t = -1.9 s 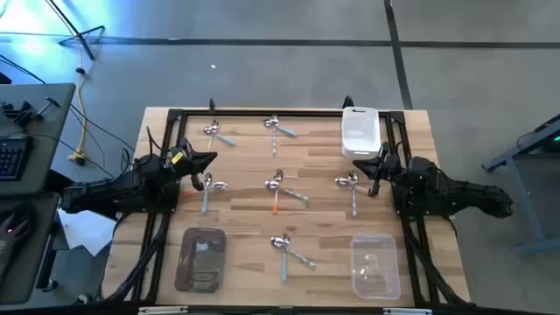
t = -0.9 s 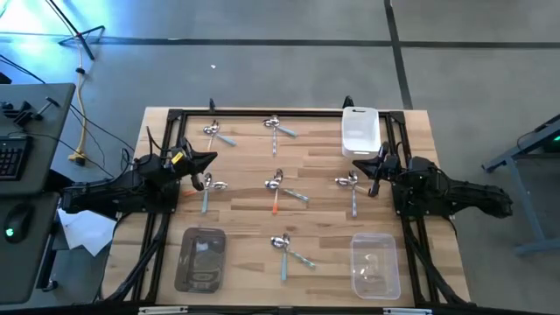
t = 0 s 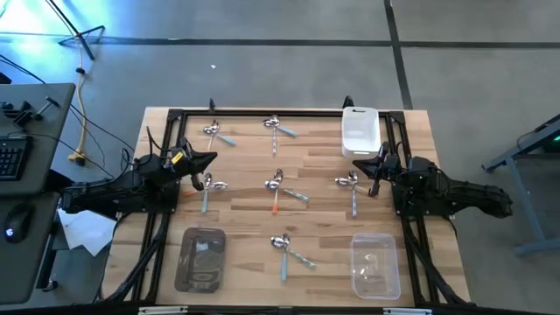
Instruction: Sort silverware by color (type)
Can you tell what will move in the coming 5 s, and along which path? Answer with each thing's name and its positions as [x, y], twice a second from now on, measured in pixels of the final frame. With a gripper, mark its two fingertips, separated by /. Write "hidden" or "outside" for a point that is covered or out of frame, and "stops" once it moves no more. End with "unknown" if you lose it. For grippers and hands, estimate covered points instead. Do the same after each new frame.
orange-handled spoon: [357, 187] [357, 187] [357, 187] [357, 187] [357, 187] [357, 187] [358, 186] [357, 183] [349, 212] [359, 251] [366, 265]
robot's right gripper: [353, 161]/[353, 161] [356, 154]/[356, 154] [360, 160]/[360, 160] [348, 166]/[348, 166] [359, 179]/[359, 179] [360, 188]/[363, 183] [360, 188]/[361, 185] [360, 185]/[360, 185] [344, 216]/[344, 216] [365, 261]/[365, 261] [372, 268]/[372, 268]

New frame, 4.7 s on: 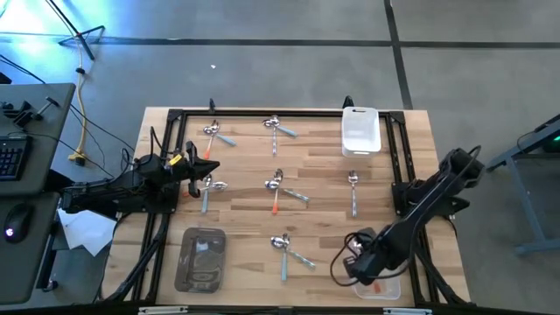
green patterned spoon: [293, 252] [293, 252] [293, 252] [293, 252] [293, 252] [293, 252] [293, 252] [294, 251] [303, 233] [323, 189] [342, 146]
robot's left gripper: [220, 164]/[220, 164] [220, 163]/[220, 164] [220, 163]/[220, 164] [219, 161]/[219, 161] [220, 170]/[220, 170] [221, 174]/[221, 174] stops
robot's right gripper: [368, 268]/[369, 268] [375, 266]/[376, 266] [369, 267]/[370, 266] [367, 272]/[372, 269] [356, 251]/[357, 249] [292, 248]/[295, 243] [290, 254]/[296, 244] [293, 253]/[296, 248] [289, 244]/[289, 243] [320, 187]/[320, 187] [343, 123]/[343, 123]

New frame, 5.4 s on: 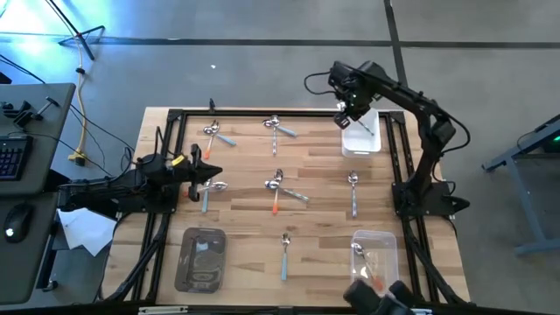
green patterned spoon: [355, 120] [359, 128] [357, 131] [357, 133] stops
robot's left gripper: [223, 170]/[223, 170] [223, 170]/[223, 170] [223, 170]/[223, 170] [223, 170]/[223, 170] [223, 170]/[223, 170] [223, 169]/[223, 169] [223, 169]/[223, 170] [223, 169]/[223, 170] [223, 170]/[223, 171] [229, 170]/[229, 171] [229, 157]/[229, 157]
robot's right gripper: [356, 119]/[356, 118] [359, 131]/[359, 131] [357, 132]/[357, 132] [356, 132]/[357, 131] [360, 132]/[363, 130] [380, 117]/[380, 117] [379, 117]/[379, 117] [376, 116]/[376, 116] [374, 103]/[374, 103] [338, 111]/[338, 111] [326, 123]/[326, 123]

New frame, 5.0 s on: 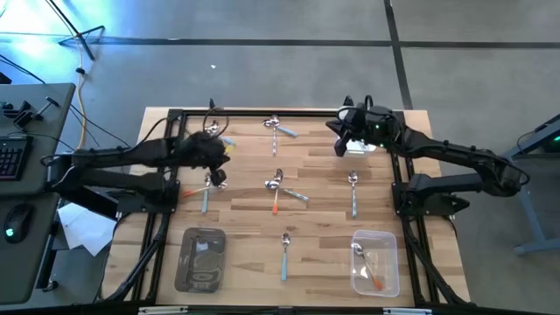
blue-handled spoon: [220, 136] [220, 136] hidden hidden hidden [224, 138] [211, 145] stops
robot's left gripper: [229, 157]/[229, 157] [230, 145]/[230, 146] [231, 143]/[230, 149] [231, 140]/[228, 149] [229, 140]/[227, 148] [228, 143]/[228, 143] [231, 144]/[231, 144] [220, 140]/[222, 147] [215, 136]/[218, 143] stops
robot's right gripper: [326, 123]/[326, 123] [321, 133]/[323, 129] [317, 143]/[320, 136] stops

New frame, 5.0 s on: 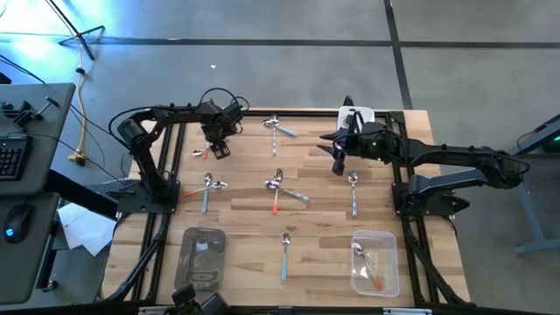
robot's left gripper: [212, 139]/[216, 146] [212, 141]/[214, 146] [212, 140]/[214, 146] [211, 142]/[212, 143] [216, 142]/[216, 142] [223, 135]/[227, 144] [221, 134]/[225, 142] [220, 134]/[224, 142] [221, 136]/[223, 142] [221, 135]/[221, 135] [223, 136]/[224, 137]

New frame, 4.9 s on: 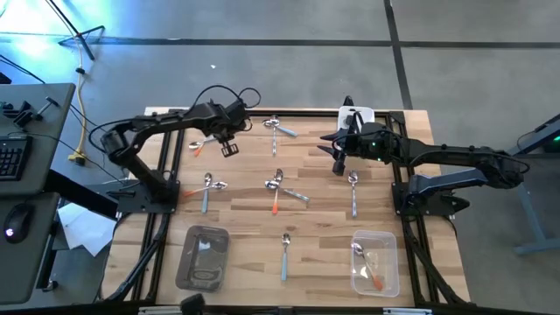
blue-handled spoon: [209, 140] [209, 140] [209, 140] [208, 142] [207, 145] [207, 146] [206, 146] [206, 147] [208, 158] [203, 213] [197, 257]
robot's left gripper: [226, 134]/[227, 134] [216, 137]/[219, 144] [214, 136]/[217, 144] [214, 142]/[214, 142] [215, 147]/[215, 147] [213, 138]/[217, 146] [213, 141]/[216, 146] [211, 141]/[212, 141] [218, 156]/[218, 157] [216, 209]/[216, 210] [208, 243]/[208, 244]

